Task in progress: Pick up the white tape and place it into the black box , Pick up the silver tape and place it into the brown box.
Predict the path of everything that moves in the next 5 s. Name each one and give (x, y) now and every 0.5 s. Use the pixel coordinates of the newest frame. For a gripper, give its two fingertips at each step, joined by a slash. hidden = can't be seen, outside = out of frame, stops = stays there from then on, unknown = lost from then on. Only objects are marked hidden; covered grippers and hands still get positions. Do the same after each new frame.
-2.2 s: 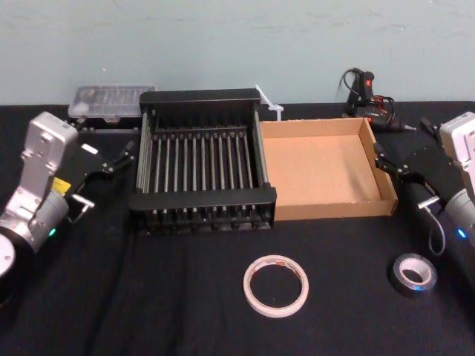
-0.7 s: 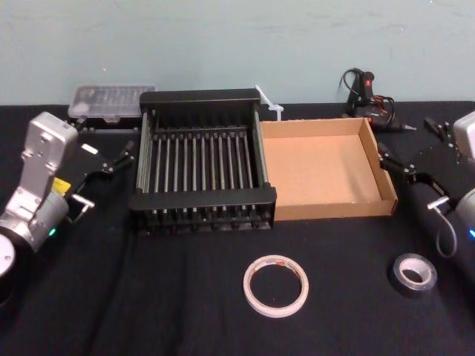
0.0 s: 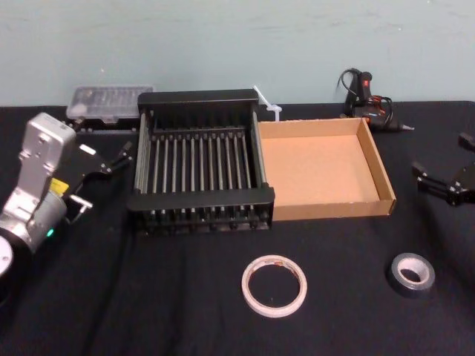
silver tape roll: (410, 274) (410, 274) (410, 274) (410, 274) (410, 274) (410, 274) (410, 274) (410, 274) (410, 274) (412, 270) (414, 265)
robot's right gripper: (418, 164)/(462, 140) (427, 207)/(469, 182) (425, 241)/(464, 218) (421, 257)/(459, 235) (417, 264)/(455, 242) (415, 266)/(452, 245) (413, 269)/(449, 248) (412, 268)/(448, 247) (414, 266)/(445, 249) (424, 261)/(437, 253) (429, 259)/(435, 256)

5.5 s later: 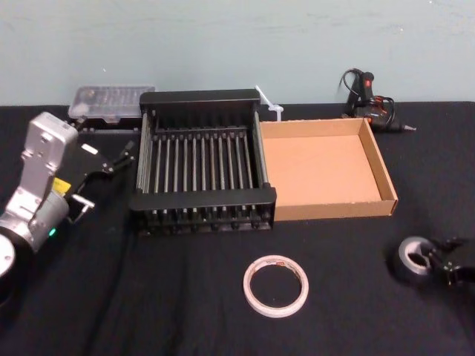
silver tape roll: (416, 260) (397, 229) (378, 197) (361, 172) (353, 176) (345, 180) stops
robot's right gripper: (426, 250)/(432, 246) (421, 206)/(427, 202) (400, 174)/(407, 170) (367, 159)/(373, 156) (353, 155)/(364, 148) (344, 159)/(373, 144) (340, 163)/(375, 143) (334, 193)/(366, 168) (315, 236)/(343, 204) (299, 263)/(324, 229) (291, 276)/(315, 240)

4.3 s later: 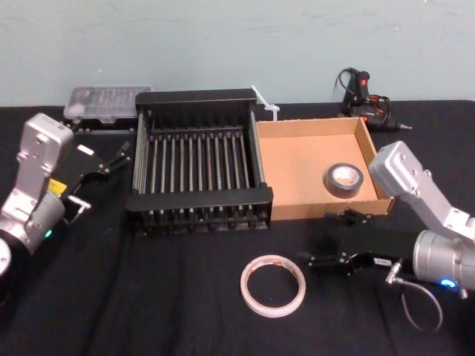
robot's right gripper: (305, 253)/(332, 220) (295, 271)/(319, 236) (286, 282)/(309, 246) (282, 284)/(305, 249) (277, 285)/(300, 250) (276, 286)/(299, 251) (276, 285)/(299, 250) (274, 287)/(297, 252) (273, 290)/(296, 254) stops

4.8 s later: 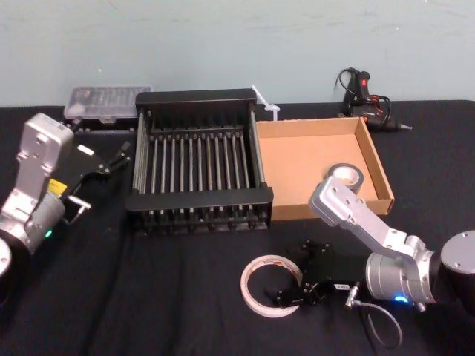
white tape roll: (275, 286) (271, 291) (269, 295) (274, 295) (281, 288) (303, 251) (324, 213) (324, 179) (291, 157) (258, 145) (246, 143)
robot's right gripper: (274, 289)/(296, 254) (277, 282)/(291, 260) (285, 274)/(288, 268) (285, 273)/(288, 269) (290, 265)/(293, 261) (317, 232)/(320, 228) (344, 193)/(347, 190) (339, 160)/(343, 157) (306, 138)/(310, 135) (273, 124)/(277, 121) (249, 122)/(253, 118)

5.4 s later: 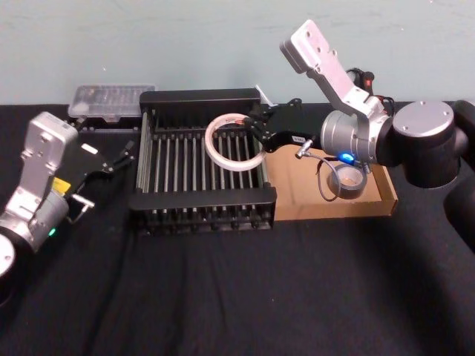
white tape roll: (236, 142) (231, 186) (229, 188) stops
robot's right gripper: (249, 121)/(253, 118) (244, 126)/(256, 113) (237, 133)/(263, 107) (250, 124)/(282, 96) (309, 128)/(347, 103) (336, 156)/(376, 132) (345, 160)/(386, 137) stops

